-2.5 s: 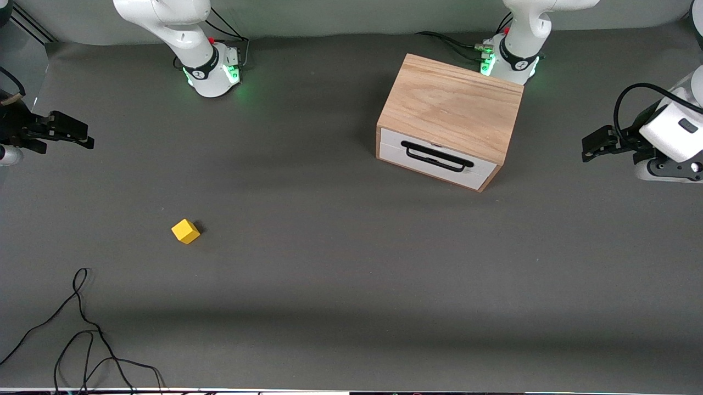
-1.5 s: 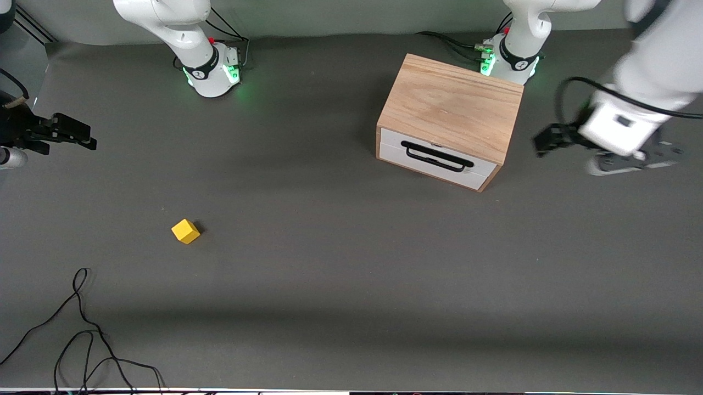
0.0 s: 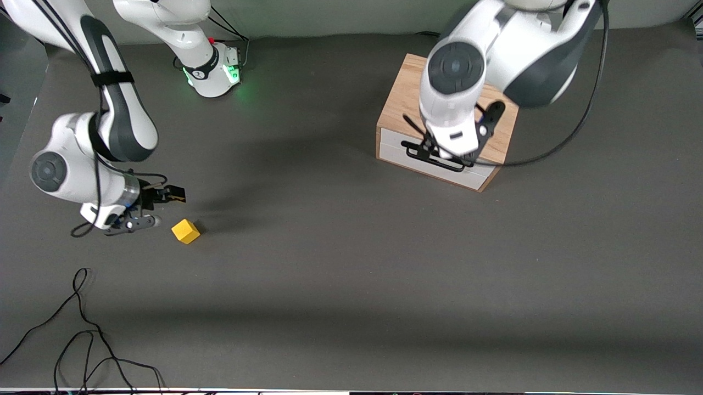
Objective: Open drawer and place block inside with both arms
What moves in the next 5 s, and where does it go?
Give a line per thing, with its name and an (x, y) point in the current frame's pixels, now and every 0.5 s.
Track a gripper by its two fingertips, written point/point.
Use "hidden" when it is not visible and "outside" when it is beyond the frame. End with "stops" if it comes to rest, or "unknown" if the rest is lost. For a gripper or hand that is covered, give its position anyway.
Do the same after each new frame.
yellow block: (186, 230) (186, 230) (185, 231) (185, 233) (184, 233) (146, 214) (108, 195) (107, 178) (136, 170) (146, 168) (146, 168)
white-fronted wooden drawer: (443, 140) (443, 140) (443, 140) (443, 140) (443, 141) (440, 146) (438, 152) stops
robot's left gripper: (429, 149)/(447, 116) (430, 184)/(446, 153) (427, 188)/(441, 158) (424, 188)/(437, 160) (424, 189)/(436, 161) (421, 197)/(434, 168) (416, 214)/(428, 185) (413, 220)/(425, 191) (423, 211)/(435, 181) (421, 210)/(433, 181) (418, 214)/(430, 185)
robot's right gripper: (153, 207)/(183, 200) (166, 226)/(193, 212) (169, 234)/(194, 218) (174, 236)/(196, 223) (173, 234)/(188, 226) (140, 226)/(159, 218) (99, 195)/(122, 190) (90, 170)/(114, 170) (138, 160)/(161, 163) stops

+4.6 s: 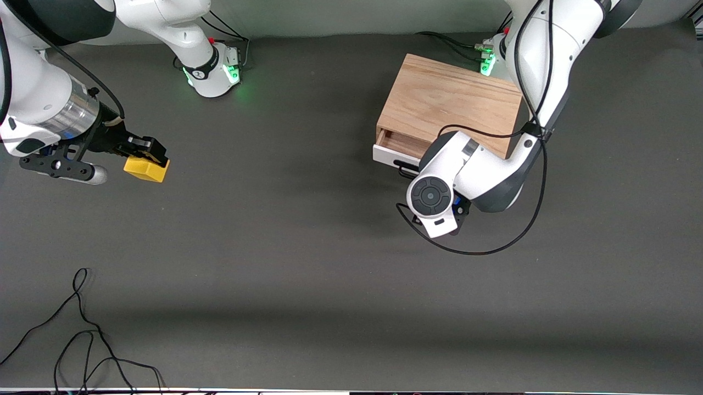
yellow block: (146, 168) (146, 168) (146, 168) (146, 168) (145, 168) (159, 167) (213, 164) (290, 162) (359, 166) (389, 167) (396, 168)
white-fronted wooden drawer: (437, 154) (436, 156) (433, 162) (431, 168) (428, 175) stops
robot's left gripper: (421, 211)/(433, 182) (417, 215)/(429, 186) (415, 222)/(426, 192) (410, 237)/(421, 207) (406, 245)/(417, 215) (422, 260)/(434, 228) (517, 219)/(544, 188) (588, 179)/(629, 163) (589, 162)/(632, 153) (593, 160)/(639, 155) (584, 160)/(630, 158)
robot's right gripper: (142, 159)/(164, 163) (141, 159)/(164, 163) (141, 159)/(163, 163) (141, 159)/(163, 163) (140, 159)/(163, 163) (148, 157)/(170, 162) (204, 155)/(226, 162) (295, 149)/(317, 157) (356, 159)/(374, 168) (382, 164)/(400, 172) (389, 162)/(406, 170)

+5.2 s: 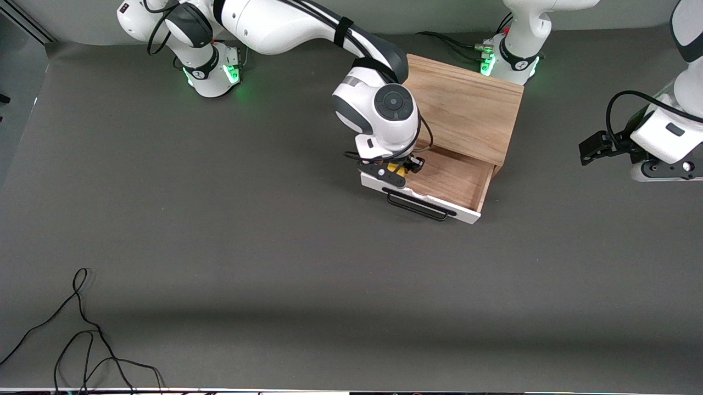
robot's right gripper: (389, 163)/(405, 170) (385, 158)/(412, 170) (359, 155)/(390, 170) (241, 143)/(281, 154) (133, 147)/(175, 150) (101, 151)/(142, 155) (98, 154)/(139, 158) (81, 152)/(120, 156) (65, 149)/(105, 147) (60, 157)/(102, 153) (61, 161)/(104, 158)

